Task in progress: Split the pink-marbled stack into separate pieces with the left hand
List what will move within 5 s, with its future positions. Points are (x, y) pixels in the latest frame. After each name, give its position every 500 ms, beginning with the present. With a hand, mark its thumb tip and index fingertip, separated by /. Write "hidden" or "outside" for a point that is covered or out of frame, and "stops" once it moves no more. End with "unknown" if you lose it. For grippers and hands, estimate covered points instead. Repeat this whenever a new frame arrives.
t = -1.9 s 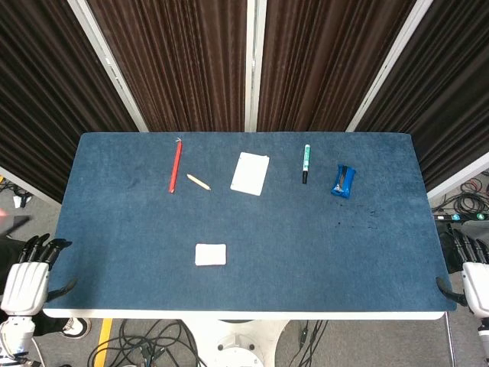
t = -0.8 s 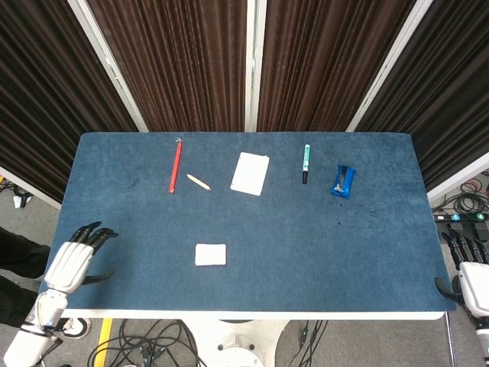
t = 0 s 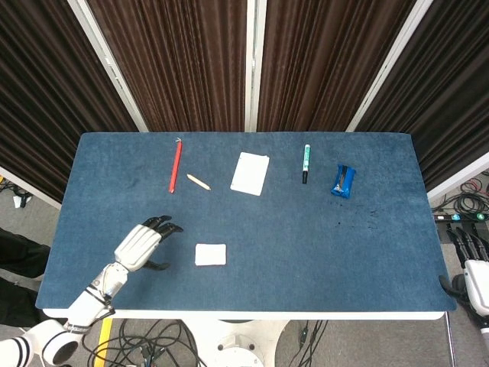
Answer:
pink-marbled card stack: (211, 254) (211, 254) (211, 254) (211, 254) (211, 254) (211, 254) (210, 254) (210, 254) (208, 252) (194, 240) (170, 226)
left robot hand: (169, 265)/(183, 230) (189, 266)/(203, 231) (205, 270)/(217, 236) (211, 270)/(222, 237) (211, 269)/(222, 237) (211, 269)/(221, 238) (211, 267)/(219, 240) (211, 267)/(218, 241) (209, 264)/(216, 239) (196, 251)/(201, 226) (172, 238)/(175, 212)

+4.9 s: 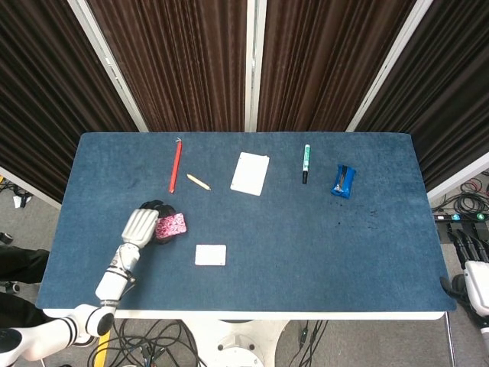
left robot hand: (173, 238)/(175, 213) (172, 241)/(175, 211) (179, 249)/(185, 214) (196, 262)/(206, 226) (207, 268)/(217, 233) (210, 267)/(219, 234) (210, 266)/(218, 234) (209, 266)/(217, 236) (210, 266)/(217, 237) (211, 265)/(216, 239) (210, 263)/(214, 240)
human hand: outside outside outside outside outside outside outside outside (1, 230)/(7, 232) (4, 223)/(10, 226) (6, 215)/(11, 214)

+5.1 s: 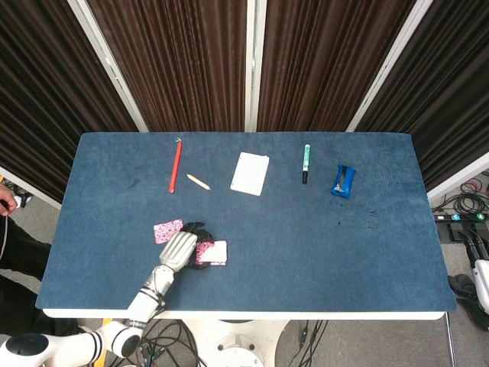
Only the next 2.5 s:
pink-marbled card stack: (212, 252) (206, 230) (206, 222) stops
left robot hand: (210, 263)/(213, 240) (206, 243)/(206, 220) (206, 234)/(206, 212) (200, 233)/(201, 201) (173, 238)/(175, 198) (137, 245)/(140, 205)
human hand: (6, 213)/(11, 212) (5, 236)/(11, 229) (4, 245)/(16, 243) (11, 256)/(20, 249) (15, 262)/(21, 251) (14, 260)/(19, 248)

